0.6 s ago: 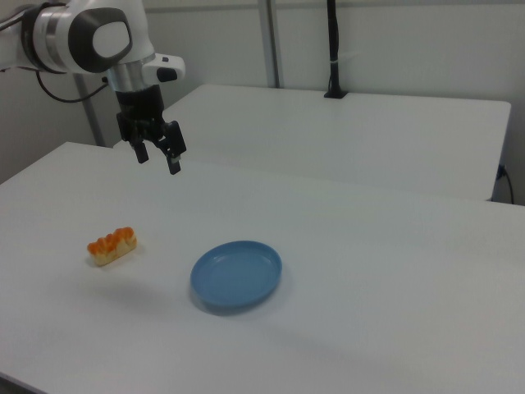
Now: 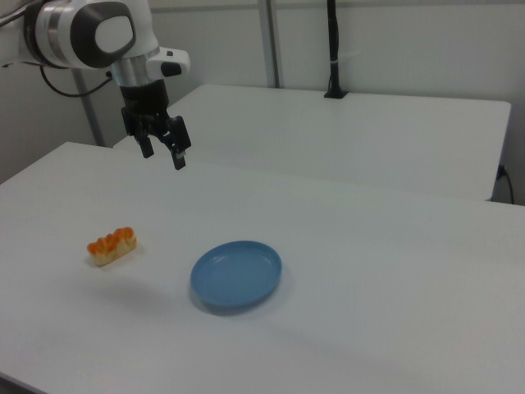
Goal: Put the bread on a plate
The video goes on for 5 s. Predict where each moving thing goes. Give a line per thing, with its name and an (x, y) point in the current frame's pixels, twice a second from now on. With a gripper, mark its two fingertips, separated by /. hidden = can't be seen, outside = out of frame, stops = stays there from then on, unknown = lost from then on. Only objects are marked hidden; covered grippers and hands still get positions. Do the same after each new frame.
orange-topped bread: (112, 246) (112, 246) (112, 246) (112, 246) (112, 246) (112, 246) (112, 246) (112, 246) (112, 246) (115, 244) (128, 230)
gripper: (179, 167)/(150, 158) (179, 167)/(150, 158) (177, 168)/(148, 158) (173, 168)/(144, 158) (151, 180)/(123, 169) (127, 198)/(103, 186) (114, 221)/(93, 209) (111, 243)/(91, 231) (118, 254)/(99, 243) (114, 255)/(106, 250) (126, 241)/(119, 237)

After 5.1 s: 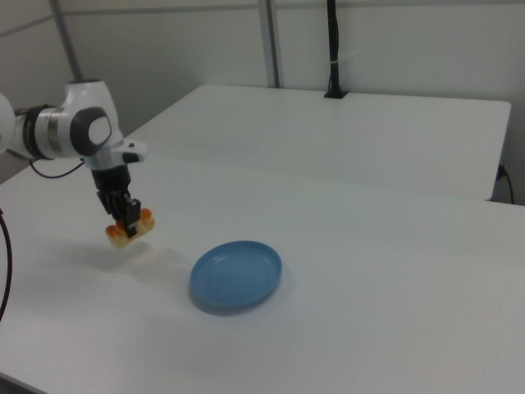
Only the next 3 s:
orange-topped bread: (130, 228) (173, 238) (216, 249) (235, 258) (235, 263) stops
gripper: (131, 237)/(123, 233) (190, 228)/(180, 225) (233, 251)/(221, 247) (243, 265)/(224, 258) (244, 246)/(218, 236) (196, 184)/(168, 175) (191, 167)/(162, 157)

